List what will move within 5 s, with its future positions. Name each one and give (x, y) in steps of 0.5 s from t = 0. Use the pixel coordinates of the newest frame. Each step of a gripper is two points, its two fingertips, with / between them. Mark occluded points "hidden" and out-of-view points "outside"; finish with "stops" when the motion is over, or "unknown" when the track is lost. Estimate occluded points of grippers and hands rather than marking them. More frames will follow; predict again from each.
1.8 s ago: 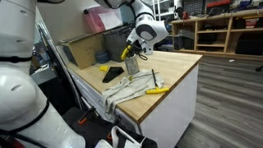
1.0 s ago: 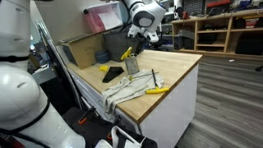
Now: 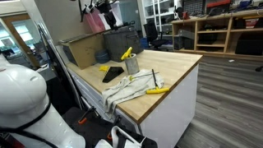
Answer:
gripper: (117, 30)/(113, 30) (118, 37)/(112, 40) (123, 46)/(117, 48) (121, 46)/(114, 49) (129, 48)/(120, 51) (133, 49)/(123, 53) (134, 49)/(124, 54) (131, 52)/(125, 55) (129, 54)/(127, 55) stops

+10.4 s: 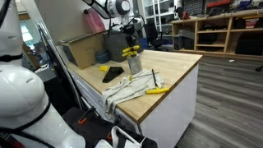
gripper: (133, 51)/(131, 51) (132, 52)/(131, 52) (131, 53)/(130, 52) (131, 54)/(131, 53) (131, 54)/(129, 53) (131, 52)/(127, 50) (130, 46)/(128, 44) (130, 46)/(131, 44) (133, 55)/(135, 52) (133, 52)/(135, 49) (130, 50)/(132, 47)

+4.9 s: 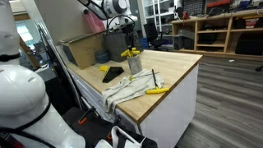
gripper: (131, 50)/(133, 47) (130, 50)/(132, 47) (129, 49)/(131, 46) (126, 48)/(128, 45) (130, 51)/(132, 49) (131, 52)/(131, 51) (130, 53)/(130, 53) (131, 52)/(132, 51) (132, 51)/(134, 49) (136, 54)/(138, 51) (134, 53)/(136, 50)

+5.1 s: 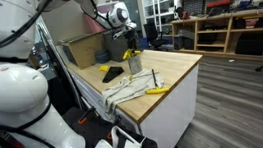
slim yellow T-handle hex key: (134, 60) (134, 60) (134, 60) (134, 60) (134, 60) (134, 59) (134, 57) (134, 53) (134, 48) (134, 47) (134, 39)
gripper: (134, 53)/(136, 49) (133, 52)/(134, 51) (133, 53)/(133, 52) (132, 53)/(133, 52) (131, 54)/(132, 53) (131, 54)/(132, 54) (131, 54)/(132, 53) (131, 45)/(132, 45) (131, 42)/(132, 42) (132, 42)/(132, 41) (132, 31)/(132, 30)

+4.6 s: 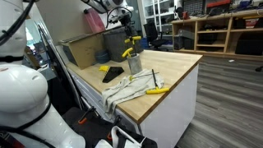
slim yellow T-handle hex key: (134, 46) (134, 37) (133, 27) (125, 31) (121, 37) (116, 43) (111, 49) (111, 51) stops
gripper: (132, 41)/(132, 40) (132, 28)/(133, 27) (130, 22)/(131, 20) (121, 25)/(122, 24) (118, 32)/(119, 30) (113, 37)/(114, 35) (107, 43)/(108, 42) (107, 47)/(108, 46) stops

